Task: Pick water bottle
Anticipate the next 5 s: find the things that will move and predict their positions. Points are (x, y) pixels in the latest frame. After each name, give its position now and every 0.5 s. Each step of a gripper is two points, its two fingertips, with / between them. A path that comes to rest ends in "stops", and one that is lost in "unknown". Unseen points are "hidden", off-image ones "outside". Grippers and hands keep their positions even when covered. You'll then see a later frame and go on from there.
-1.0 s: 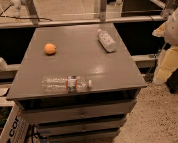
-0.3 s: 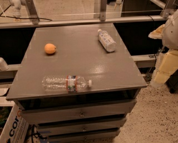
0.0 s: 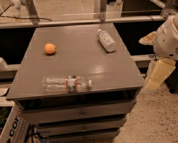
robot gripper: (139, 42)/(146, 92) (125, 52)/(132, 104) (115, 59)/(122, 112) (113, 58)/(118, 110) (105, 55)/(105, 104) (96, 54)/(93, 100) (86, 56)/(82, 100) (79, 59)/(74, 103) (74, 62)/(68, 105) (71, 66)/(65, 102) (70, 69)/(65, 97)

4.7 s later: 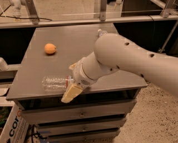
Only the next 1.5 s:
clear water bottle with red-edged label: (66, 84) (67, 83) (68, 81) (73, 75)
robot gripper: (70, 68)/(64, 101) (70, 70)/(65, 95) (70, 73)/(66, 89) (76, 66)/(71, 83)

